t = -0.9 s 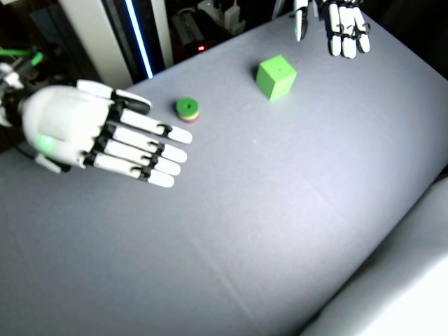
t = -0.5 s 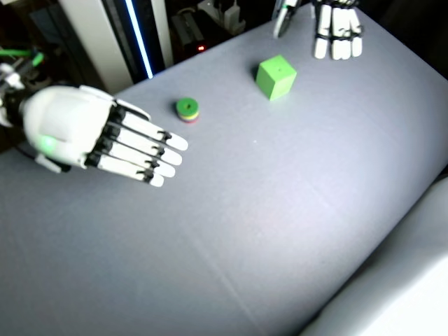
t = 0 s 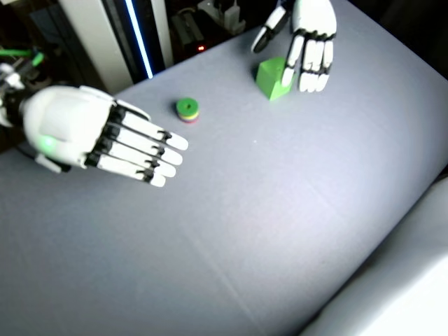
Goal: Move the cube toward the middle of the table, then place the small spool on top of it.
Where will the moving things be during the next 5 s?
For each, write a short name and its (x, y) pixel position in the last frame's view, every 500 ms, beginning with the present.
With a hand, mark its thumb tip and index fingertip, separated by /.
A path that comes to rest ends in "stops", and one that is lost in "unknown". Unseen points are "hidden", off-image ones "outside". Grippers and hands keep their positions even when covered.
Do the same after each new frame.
green cube: (276, 78) (276, 79) (273, 96) (269, 117) (268, 132) (269, 135) stops
left robot hand: (149, 120)/(186, 146) (148, 120)/(185, 146) (151, 120)/(189, 144) (155, 121)/(195, 141) (157, 122)/(199, 138) (159, 116)/(202, 131) (166, 103)/(208, 109) (174, 96)/(214, 91) (179, 100)/(214, 99) (181, 103)/(204, 106) (182, 103)/(199, 106)
right robot hand: (255, 51)/(286, 85) (262, 65)/(284, 99) (261, 84)/(280, 119) (257, 104)/(275, 140) (255, 118)/(272, 156) (262, 114)/(284, 152) (273, 85)/(306, 111) (273, 41)/(316, 55) (282, 39)/(325, 51) stops

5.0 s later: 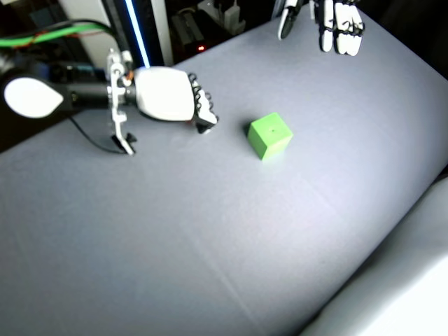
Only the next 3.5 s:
small green-topped striped spool: hidden (205, 116) (244, 120) (257, 124) (269, 129) (276, 130) stops
left robot hand: (182, 103)/(199, 106) (198, 108)/(218, 110) (236, 111)/(257, 111) (248, 115)/(270, 114) (261, 119)/(283, 118) (267, 118)/(303, 117) (289, 78)/(340, 62) (224, 56)/(284, 42)
right robot hand: (281, 39)/(326, 50) (283, 39)/(328, 50) (284, 41)/(327, 52) (283, 41)/(327, 53) (281, 41)/(326, 54) (281, 41)/(326, 55) (281, 39)/(328, 55) (299, 25)/(333, 22)

